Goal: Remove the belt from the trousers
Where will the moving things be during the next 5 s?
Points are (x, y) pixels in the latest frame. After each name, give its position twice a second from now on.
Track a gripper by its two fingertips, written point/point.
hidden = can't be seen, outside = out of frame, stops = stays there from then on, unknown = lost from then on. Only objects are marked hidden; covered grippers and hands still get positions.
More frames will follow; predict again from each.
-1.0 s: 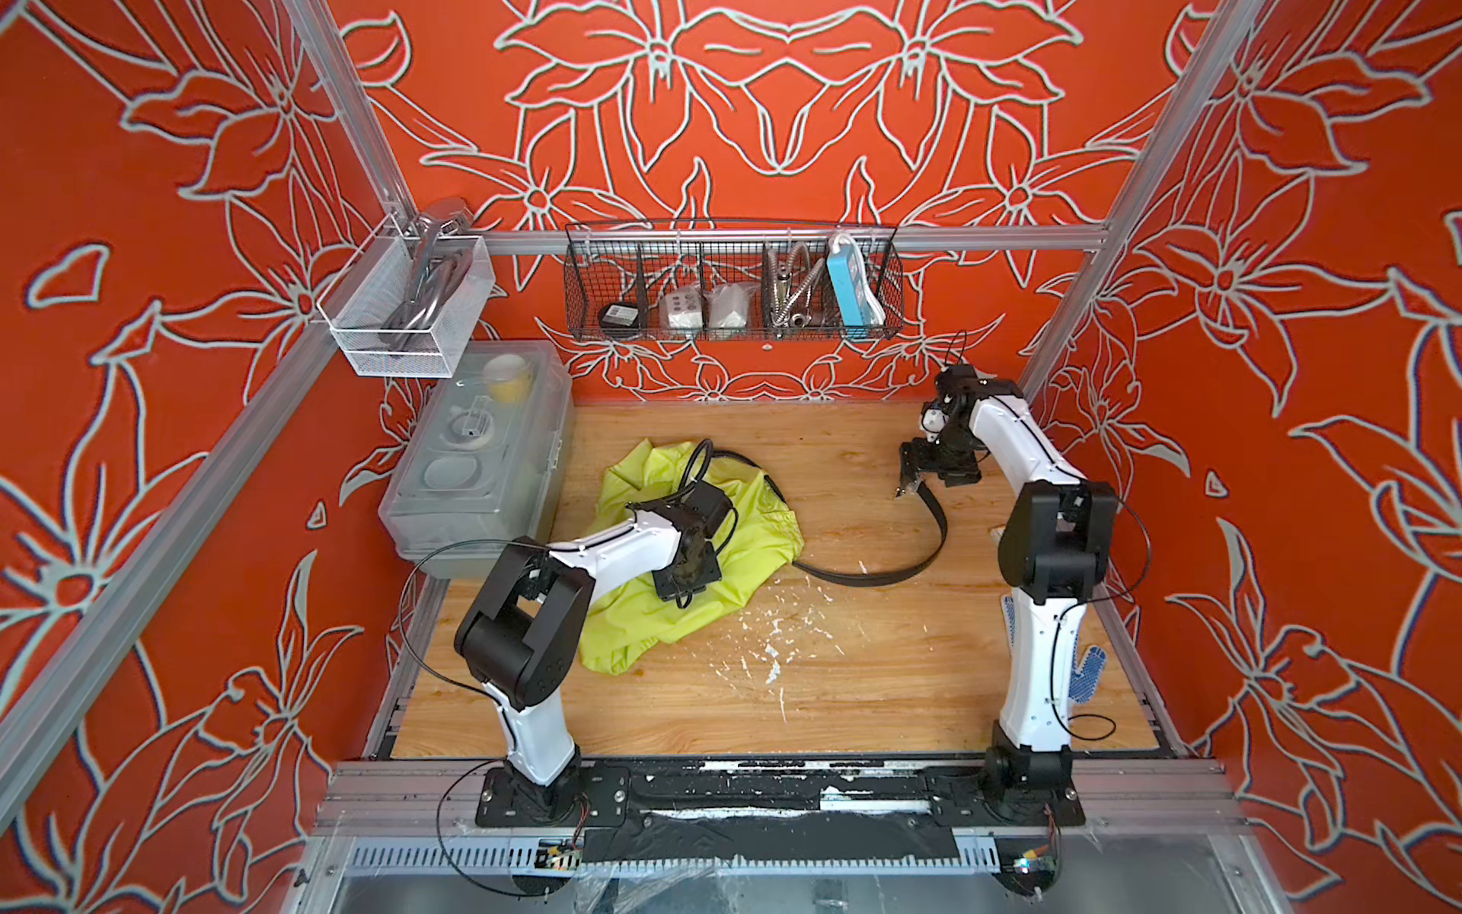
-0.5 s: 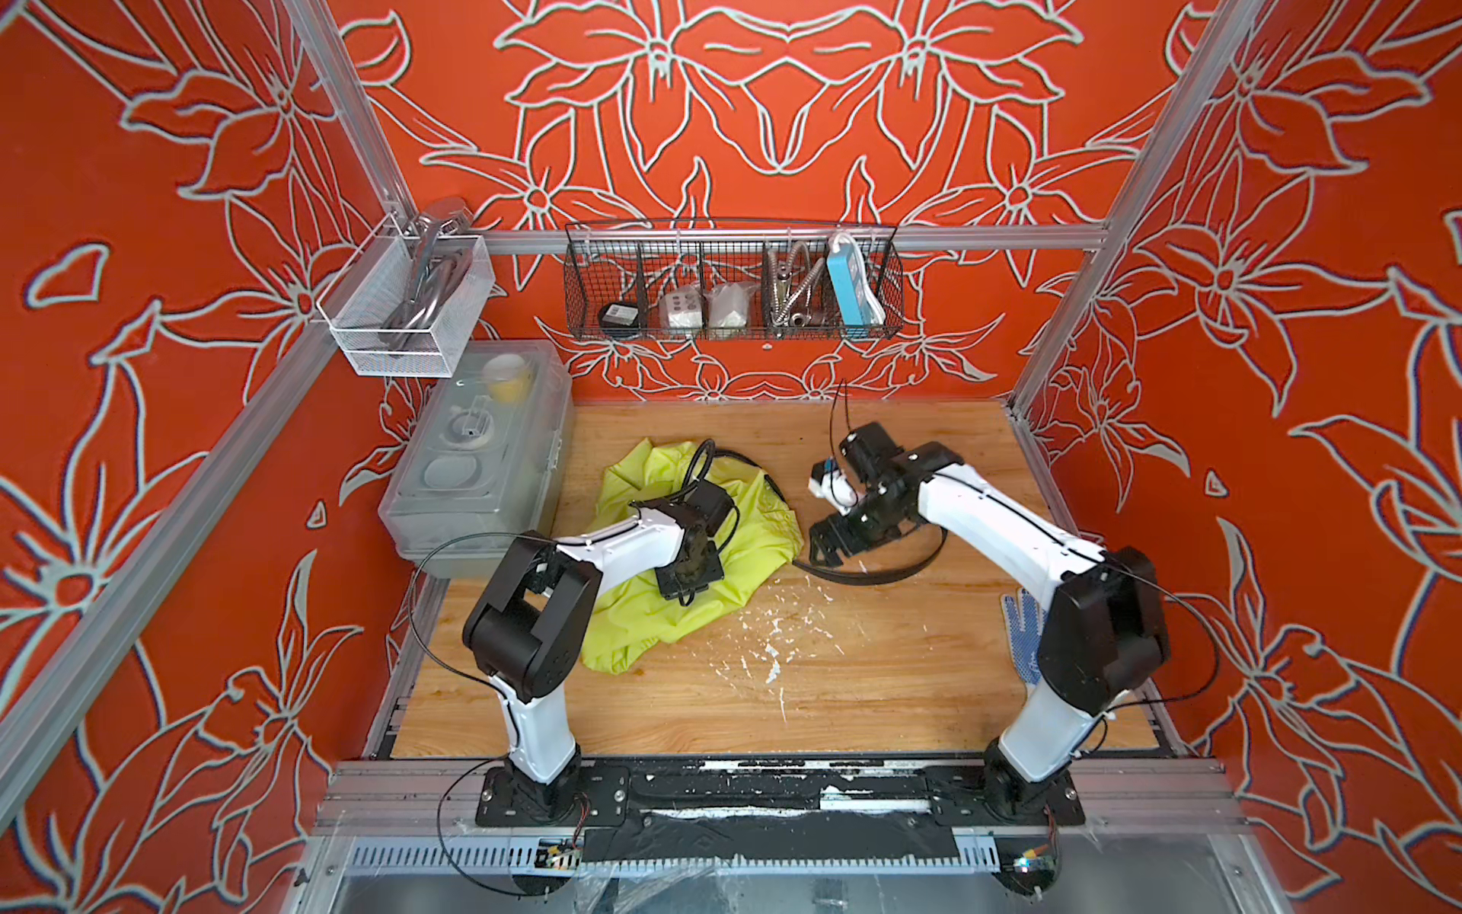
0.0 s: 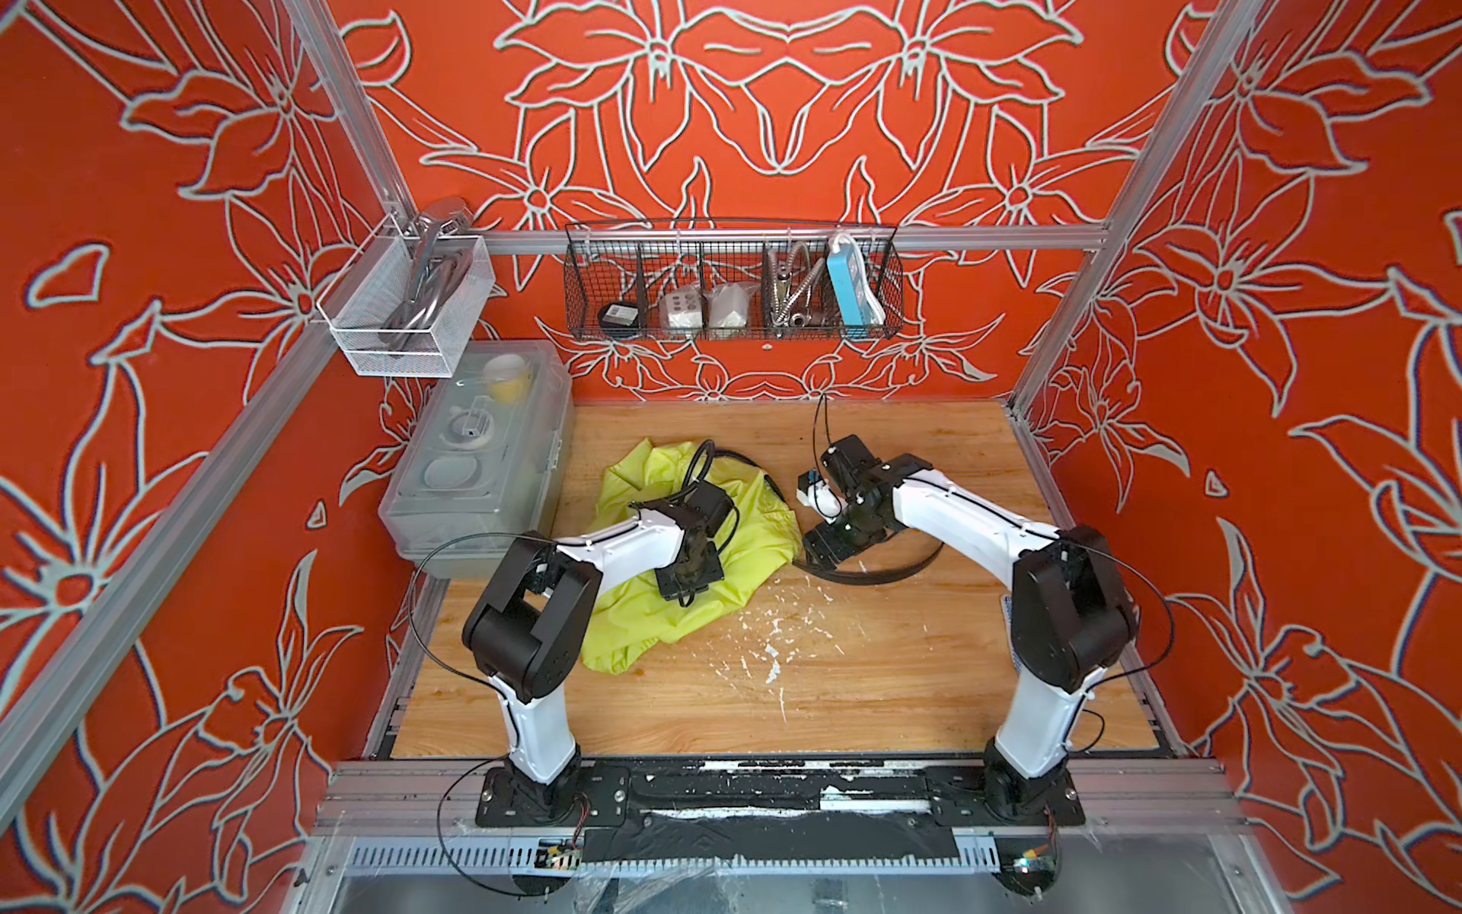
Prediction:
black belt: (836, 530) (841, 534) (867, 539) (907, 542) (917, 543) (902, 518) (881, 475) (904, 461) (926, 423) (942, 360) (943, 349)
yellow-green trousers: (681, 548) (683, 548) (695, 543) (725, 530) (727, 527) (720, 523) (709, 518) (691, 511) stops
robot's left gripper: (694, 587)/(696, 587) (694, 587)/(695, 587) (694, 582)/(696, 581) (697, 567)/(698, 567) (739, 529)/(740, 529) (767, 558)/(768, 557) (739, 554)/(740, 553) (720, 547)/(721, 546) (697, 548)/(699, 547) stops
robot's right gripper: (810, 565)/(843, 545) (818, 578)/(818, 578) (869, 563)/(869, 563) (911, 557)/(912, 557) (898, 547)/(899, 547) (880, 537)/(881, 537) (875, 455)/(876, 455) (933, 392)/(934, 392) (990, 348)/(990, 349) (1038, 258)/(1039, 258) (1056, 263)/(1056, 264)

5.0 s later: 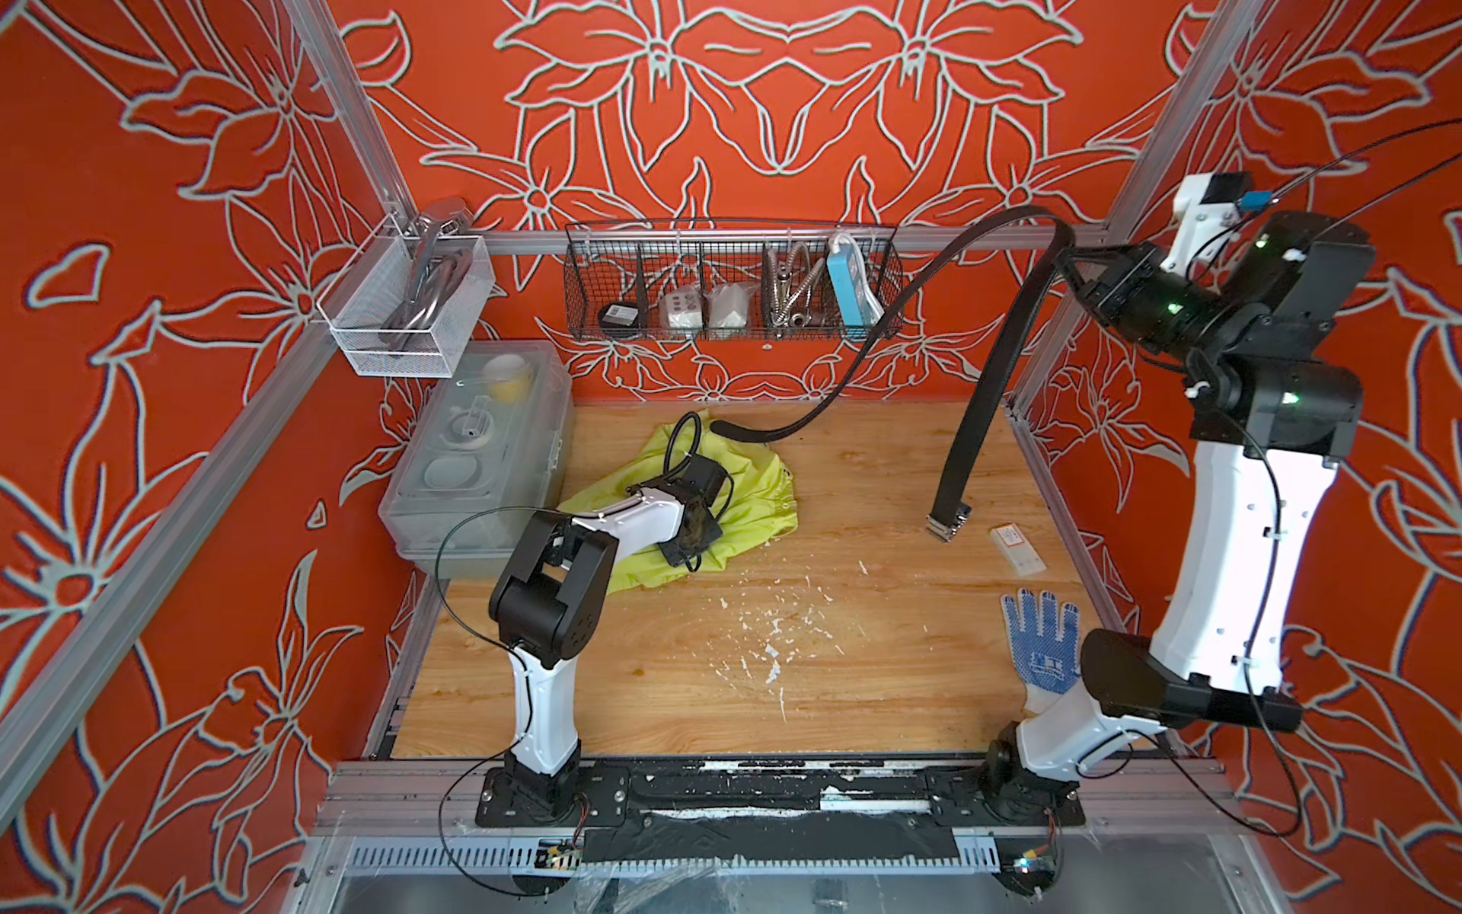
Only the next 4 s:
black belt: (948, 343) (880, 436) (869, 492) (880, 503) stops
robot's left gripper: (690, 548)/(692, 547) (681, 512)/(683, 511) (700, 493)/(705, 491) (689, 502)/(716, 497) (686, 490)/(715, 486) (647, 486)/(684, 489) (562, 542)/(623, 545) (556, 559)/(612, 553) (576, 547)/(628, 546)
robot's right gripper: (1062, 255)/(1062, 255) (979, 373)/(980, 374) (941, 450)/(941, 451) (921, 490)/(921, 490) (895, 488)/(932, 500) (920, 475)/(974, 477) (951, 565)/(1013, 554) (947, 545)/(1007, 543) (928, 541)/(982, 538)

